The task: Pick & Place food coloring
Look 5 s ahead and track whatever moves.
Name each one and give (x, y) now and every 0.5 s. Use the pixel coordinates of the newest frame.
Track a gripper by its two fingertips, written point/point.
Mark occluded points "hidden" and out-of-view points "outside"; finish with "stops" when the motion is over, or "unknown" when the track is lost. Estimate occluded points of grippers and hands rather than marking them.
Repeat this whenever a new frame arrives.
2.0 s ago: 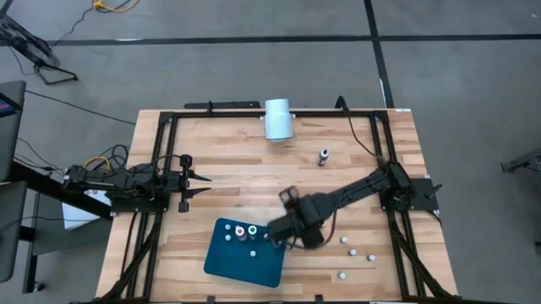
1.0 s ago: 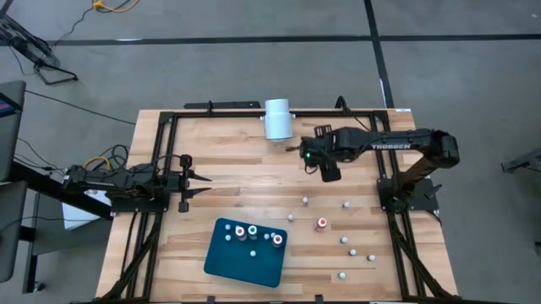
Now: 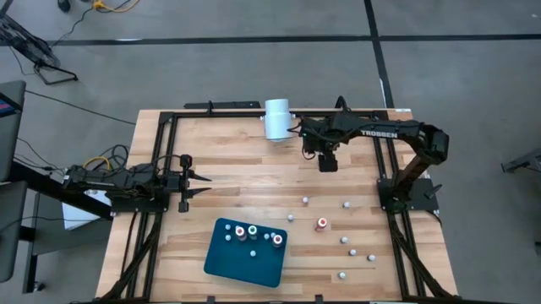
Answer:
robot's right gripper: (323, 157)/(322, 145) (322, 161)/(322, 151) (322, 159)/(322, 154) (316, 166)/(315, 161) (307, 183)/(304, 177) (305, 208)/(302, 201) (295, 238)/(292, 231) (288, 263)/(284, 256) (280, 258)/(276, 252) stops

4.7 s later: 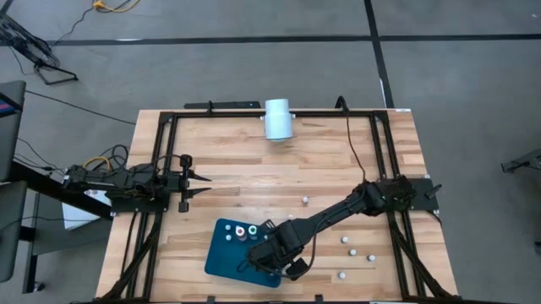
robot's right gripper: (280, 255)/(275, 250) (280, 258)/(275, 249) (291, 252)/(285, 241) (313, 219)/(311, 205) (324, 228)/(323, 213) (322, 228)/(321, 214) (321, 228)/(320, 219) (319, 230)/(318, 224) (317, 242)/(314, 235) (309, 263)/(305, 256) (301, 271)/(296, 264)

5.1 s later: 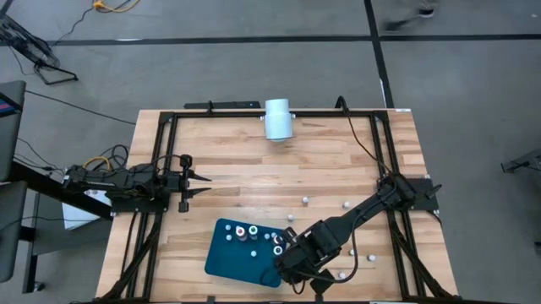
robot's right gripper: (299, 270)/(294, 263) (287, 275)/(281, 269) (279, 269)/(274, 263) (283, 267)/(277, 261) (284, 267)/(278, 260) (283, 268)/(276, 260) (283, 268)/(275, 260) (274, 268)/(267, 259) (285, 289)/(282, 286) (285, 302)/(284, 302) (276, 294)/(276, 294)

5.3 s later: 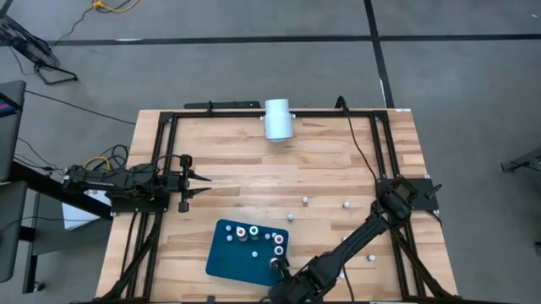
teal tray: (247, 253) (244, 246) (241, 239) (237, 225) (234, 213) (235, 212) (235, 211) (235, 211) (234, 208) (233, 202) (232, 197)
black food coloring bottle: (279, 252) (276, 244) (272, 237) (266, 222) (261, 204) (261, 202) (261, 201) (261, 201) (260, 196) (257, 186) (254, 178)
red food coloring bottle: (275, 263) (271, 256) (268, 248) (263, 233) (260, 215) (261, 213) (261, 212) (261, 212) (261, 206) (259, 196) (257, 187)
red food coloring bottle: (242, 234) (239, 227) (236, 220) (230, 209) (224, 198) (224, 198) (224, 198) (224, 198) (223, 195) (220, 191) (217, 187)
green food coloring bottle: (254, 233) (251, 226) (248, 220) (242, 207) (235, 195) (235, 193) (235, 193) (235, 193) (233, 189) (230, 184) (227, 180)
dark red food coloring bottle: (279, 241) (276, 233) (272, 226) (265, 212) (259, 195) (259, 193) (259, 192) (259, 192) (257, 187) (253, 179) (249, 171)
small white cap: (228, 228) (226, 222) (223, 215) (217, 205) (211, 197) (210, 197) (210, 197) (210, 197) (209, 196) (206, 194) (204, 193)
small white cap: (229, 238) (227, 231) (224, 225) (218, 214) (213, 205) (213, 205) (213, 204) (213, 204) (213, 203) (211, 200) (210, 198)
small white cap: (254, 254) (251, 247) (249, 240) (244, 227) (240, 213) (241, 212) (241, 211) (241, 211) (240, 208) (239, 200) (238, 194)
small white cap: (267, 236) (264, 230) (261, 223) (255, 210) (249, 195) (248, 193) (248, 193) (248, 193) (246, 188) (242, 181) (238, 176)
small white cap: (274, 235) (270, 228) (267, 221) (261, 208) (254, 193) (254, 191) (254, 190) (254, 190) (252, 185) (247, 178) (243, 171)
robot's right gripper: (278, 296)/(278, 296) (278, 284)/(278, 284) (272, 271)/(272, 271) (266, 255)/(266, 255) (265, 235)/(265, 235) (265, 228)/(265, 228) (263, 255)/(263, 255) (260, 241)/(260, 241) (263, 230)/(263, 230) (264, 211)/(264, 211) (266, 208)/(266, 208)

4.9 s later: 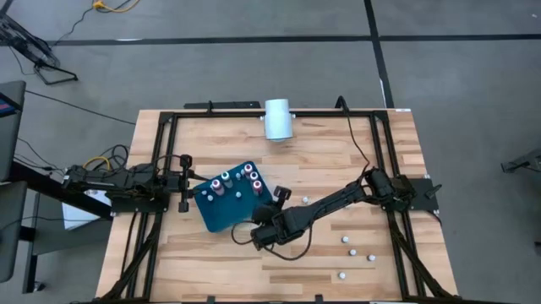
teal tray: (232, 197) (232, 197) (232, 197) (232, 197) (232, 197) (232, 197) (233, 197) (233, 197) (239, 183) (243, 184) (253, 185)
black food coloring bottle: (254, 178) (254, 178) (254, 178) (254, 178) (254, 178) (254, 178) (255, 178) (255, 178) (265, 171) (269, 171) (278, 171)
red food coloring bottle: (257, 187) (257, 187) (257, 187) (257, 187) (257, 187) (257, 187) (257, 187) (258, 187) (268, 180) (271, 180) (281, 181)
red food coloring bottle: (217, 187) (217, 187) (217, 187) (217, 187) (217, 187) (217, 187) (218, 187) (218, 187) (228, 171) (232, 171) (241, 173)
green food coloring bottle: (227, 180) (227, 180) (227, 180) (227, 180) (227, 180) (227, 180) (227, 180) (227, 180) (239, 166) (243, 168) (251, 169)
dark red food coloring bottle: (249, 171) (249, 171) (249, 171) (249, 171) (249, 171) (249, 171) (249, 171) (249, 171) (262, 161) (265, 162) (274, 163)
small white cap: (204, 193) (204, 193) (204, 193) (204, 193) (204, 193) (204, 193) (204, 193) (205, 193) (215, 171) (219, 175) (227, 176)
small white cap: (210, 198) (210, 198) (210, 198) (210, 198) (210, 198) (210, 198) (210, 198) (211, 198) (219, 178) (223, 179) (231, 180)
small white cap: (238, 194) (238, 194) (238, 194) (238, 194) (238, 194) (238, 194) (239, 194) (239, 194) (247, 182) (251, 182) (260, 184)
small white cap: (238, 176) (238, 176) (238, 176) (238, 176) (238, 176) (238, 176) (238, 176) (238, 176) (250, 164) (254, 165) (262, 165)
small white cap: (243, 171) (243, 171) (243, 171) (243, 171) (243, 171) (243, 171) (243, 171) (243, 171) (256, 162) (259, 162) (267, 164)
robot's right gripper: (265, 203)/(265, 203) (285, 226)/(285, 226) (302, 224)/(301, 213) (297, 218)/(293, 206) (276, 230)/(272, 218) (268, 214)/(263, 205) (270, 210)/(265, 203) (271, 204)/(270, 201) (275, 199)/(274, 198) (281, 198)/(280, 197) (289, 199)/(289, 199)

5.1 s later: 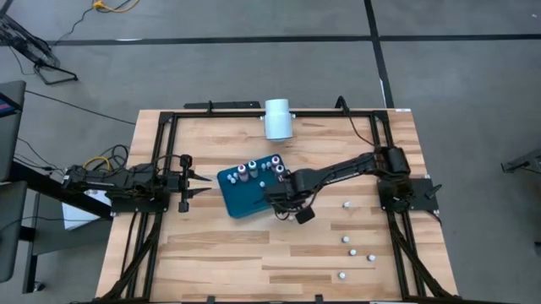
teal tray: (254, 186) (266, 184) (275, 183) (284, 182) (287, 187) (291, 196) (292, 182) (294, 179) stops
black food coloring bottle: (280, 171) (292, 170) (300, 168) (309, 167) (314, 175) (318, 183) (319, 170) (320, 168) stops
red food coloring bottle: (282, 181) (294, 179) (302, 178) (310, 177) hidden hidden hidden hidden hidden (324, 180) (324, 181)
red food coloring bottle: (243, 173) (254, 171) (263, 169) (271, 168) (276, 173) (280, 182) (281, 167) (283, 163) stops
green food coloring bottle: (253, 169) (265, 166) (273, 166) (282, 165) (287, 171) (291, 179) (292, 165) (294, 162) stops
dark red food coloring bottle: (276, 163) (287, 161) (296, 160) (304, 159) (310, 166) (314, 176) (316, 162) (318, 159) stops
small white cap: (229, 177) (241, 174) (249, 173) (258, 171) (262, 176) (265, 183) (267, 168) (269, 165) stops
small white cap: (232, 181) (244, 177) (253, 176) (262, 175) (266, 179) (270, 187) (270, 172) (272, 168) stops
small white cap: (262, 184) (274, 182) (282, 181) (291, 180) (295, 186) (298, 195) (299, 180) (301, 177) stops
small white cap: (264, 165) (275, 164) (283, 163) (292, 161) (298, 168) (302, 177) (302, 164) (305, 161) stops
small white cap: (269, 164) (280, 162) (288, 161) (297, 160) (303, 166) (307, 176) (308, 163) (310, 160) stops
robot's right gripper: (291, 199)/(291, 199) (303, 197)/(303, 197) (312, 195)/(311, 194) (319, 195)/(319, 195) (323, 204)/(323, 204) (327, 215)/(327, 215) (324, 200)/(324, 199) (329, 198)/(328, 198) (328, 201)/(327, 196) (319, 208)/(316, 203) (320, 224)/(317, 218)

